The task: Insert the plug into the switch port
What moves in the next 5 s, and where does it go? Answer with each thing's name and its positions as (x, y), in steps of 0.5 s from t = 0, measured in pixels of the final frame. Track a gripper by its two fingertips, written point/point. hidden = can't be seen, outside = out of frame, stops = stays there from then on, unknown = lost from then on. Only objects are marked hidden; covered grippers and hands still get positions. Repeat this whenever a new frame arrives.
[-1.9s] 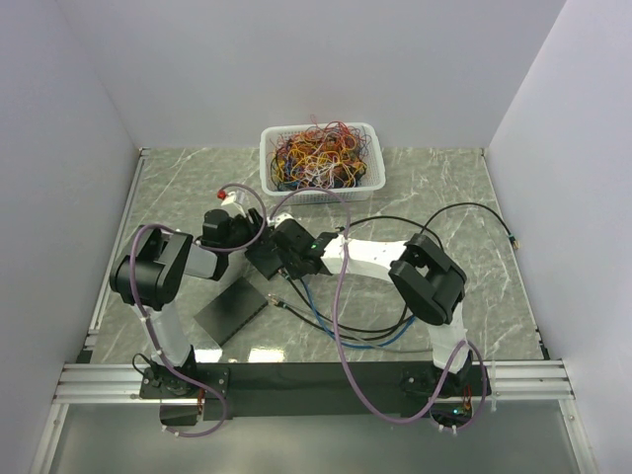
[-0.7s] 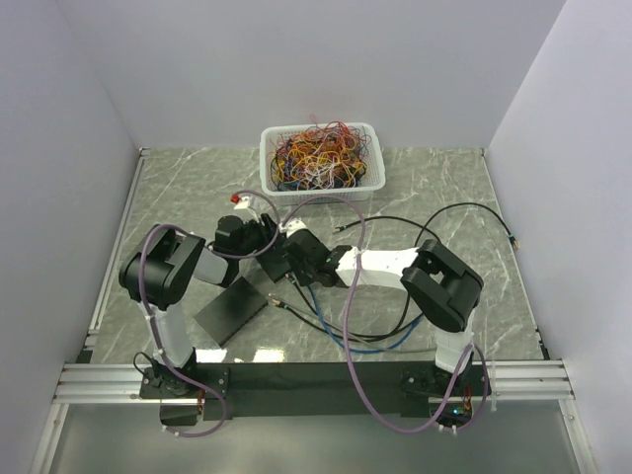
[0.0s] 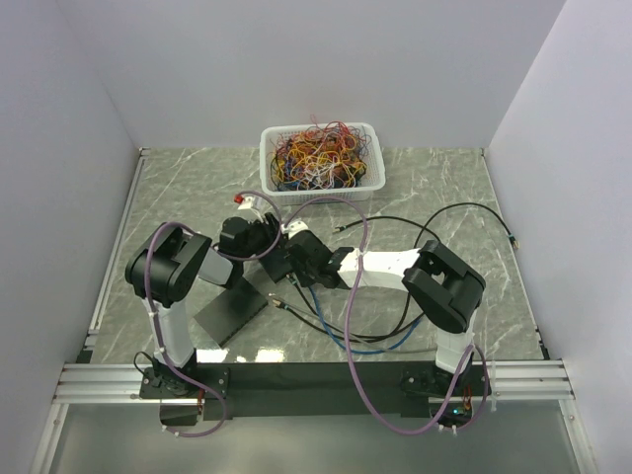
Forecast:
robot's left gripper: (288, 233)/(298, 232) (283, 237)/(293, 235) (292, 244)/(301, 243) (284, 248)/(295, 245) (262, 249)/(275, 244) (236, 243)/(252, 237) (225, 263)/(241, 255) stops
robot's right gripper: (301, 275)/(302, 274) (301, 275)/(303, 274) (299, 271)/(301, 270) (291, 267)/(307, 260) (283, 261)/(301, 251) (280, 297)/(292, 286) (289, 309)/(293, 305) (286, 314)/(289, 311) (281, 312)/(281, 312) (285, 320)/(285, 320) (271, 334)/(271, 334)

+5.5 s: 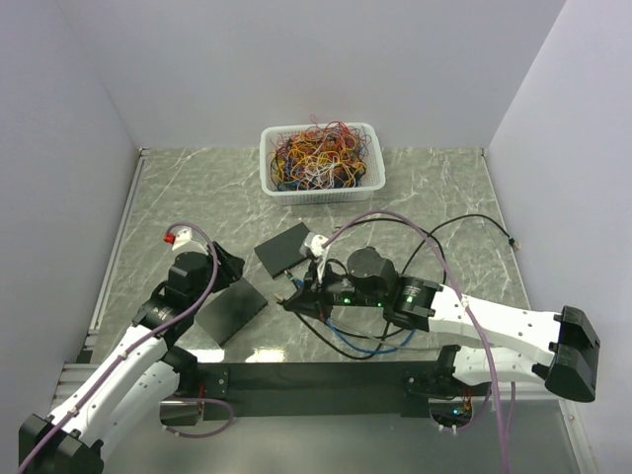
robot's left gripper: (226, 267)/(241, 260) (240, 262)/(255, 257) (265, 265)/(276, 264) (283, 269)/(290, 271) (292, 273)/(294, 273) (291, 266)/(291, 266) (295, 271)/(295, 271) stops
robot's right gripper: (285, 304)/(285, 304) (304, 290)/(304, 290) (303, 288)/(303, 288) (299, 291)/(299, 291) (298, 289)/(298, 289) (299, 281)/(309, 274) (303, 286)/(314, 277) (296, 291)/(306, 282) stops

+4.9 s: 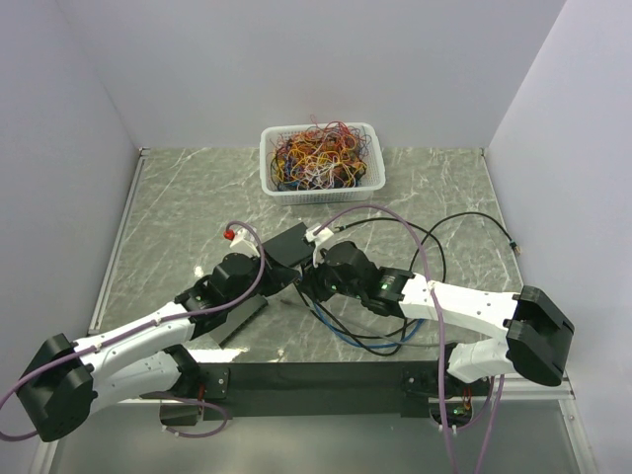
long black cable: (405, 282) (405, 282) (405, 282) (405, 282) (409, 279) (411, 274) stops
robot's left gripper: (297, 272)/(297, 271) (297, 272)/(297, 271) (296, 271)/(296, 271) (294, 271)/(298, 269) (267, 240)/(280, 233) (280, 218)/(291, 214) (287, 224)/(297, 222) (289, 223)/(298, 223) stops
robot's right gripper: (298, 287)/(304, 283) (298, 286)/(303, 283) (297, 287)/(301, 285) (299, 286)/(301, 284) (322, 278)/(324, 277) (321, 268)/(323, 267) (316, 263)/(318, 263) stops

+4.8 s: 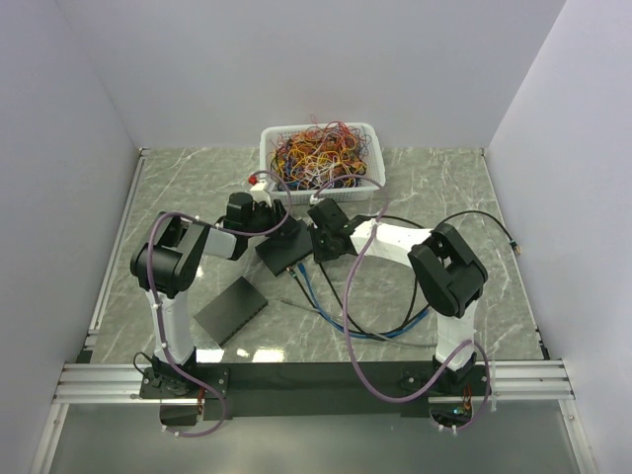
black network switch: (288, 246) (289, 246) (294, 247) (302, 252) (307, 255) (310, 256) (312, 256) (312, 256) (312, 255) (313, 253) (306, 254)
blue ethernet cable: (360, 315) (361, 315) (364, 316) (371, 319) (376, 319) (379, 319) (381, 319) (381, 319) (381, 319) (383, 316) (385, 308)
long black cable: (411, 271) (411, 271) (413, 271) (418, 272) (422, 271) (425, 271) (426, 271) (426, 271) (426, 270) (426, 269) (425, 265)
looped black cable: (378, 278) (379, 278) (382, 278) (388, 280) (392, 279) (394, 278) (395, 277) (395, 277) (395, 277) (396, 276) (394, 271)
grey ethernet cable: (364, 330) (365, 330) (366, 330) (369, 329) (372, 326) (376, 324) (378, 323) stops
robot's left gripper: (292, 224)/(300, 225) (296, 225)/(304, 228) (303, 226)/(310, 231) (316, 233)/(324, 240) (316, 233)/(325, 239) (317, 234)/(326, 236) (318, 233)/(328, 235) (318, 234)/(326, 236) (322, 234)/(329, 237) (325, 234)/(331, 238) (309, 233)/(318, 237)
robot's right gripper: (316, 259)/(318, 259) (317, 260)/(319, 259) (322, 260)/(324, 259) (335, 263)/(337, 262) (333, 260)/(340, 257) (328, 240)/(345, 235) (342, 265)/(357, 262) (347, 268)/(348, 268) (348, 266)/(351, 265) (349, 263)/(352, 262) (343, 257)/(345, 256)

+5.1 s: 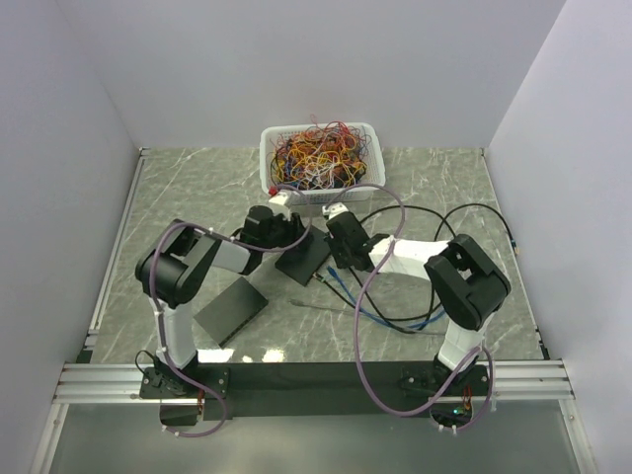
blue ethernet cable: (385, 306) (379, 302) (379, 302) (380, 302) (380, 303) (367, 302) (356, 300) (344, 293) stops
robot's left gripper: (304, 235)/(314, 238) (292, 234)/(305, 234) (289, 235)/(303, 234) (281, 241)/(296, 240) (276, 244)/(291, 244) (263, 245)/(276, 244) (276, 235)/(282, 238) (281, 240)/(285, 245) (286, 242)/(287, 245) (287, 243)/(288, 244) (292, 243)/(292, 243)
robot's right gripper: (339, 257)/(341, 256) (319, 255)/(328, 251) (313, 230)/(325, 226) (325, 273)/(335, 269) (330, 281)/(330, 281) (321, 277)/(321, 277) (306, 266)/(306, 266) (303, 269)/(303, 269) (300, 272)/(300, 272) (298, 272)/(298, 272) (296, 257)/(310, 247)

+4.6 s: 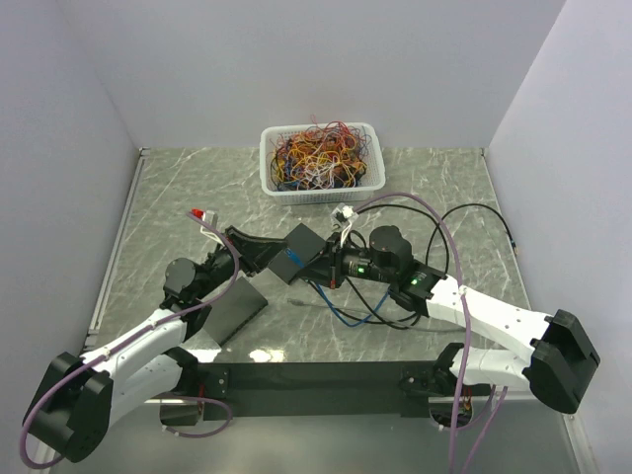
blue ethernet cable: (342, 294) (342, 295) (341, 296) (341, 297) (341, 297) (350, 299) (360, 302) (368, 303) stops
robot's left gripper: (287, 242)/(288, 243) (290, 240)/(290, 240) (289, 237)/(289, 237) (289, 239)/(289, 239) (289, 239)/(289, 239) (285, 239)/(291, 237) (270, 232)/(281, 228) (278, 231)/(288, 228) (282, 232)/(291, 230) stops
robot's right gripper: (298, 271)/(298, 271) (300, 249)/(316, 238) (302, 257)/(317, 246) (295, 258)/(306, 249) (293, 257)/(299, 253) (296, 257)/(296, 257) (315, 273)/(315, 273) (319, 272)/(319, 272) (320, 266)/(320, 266) (316, 267)/(316, 267) (311, 271)/(311, 271)

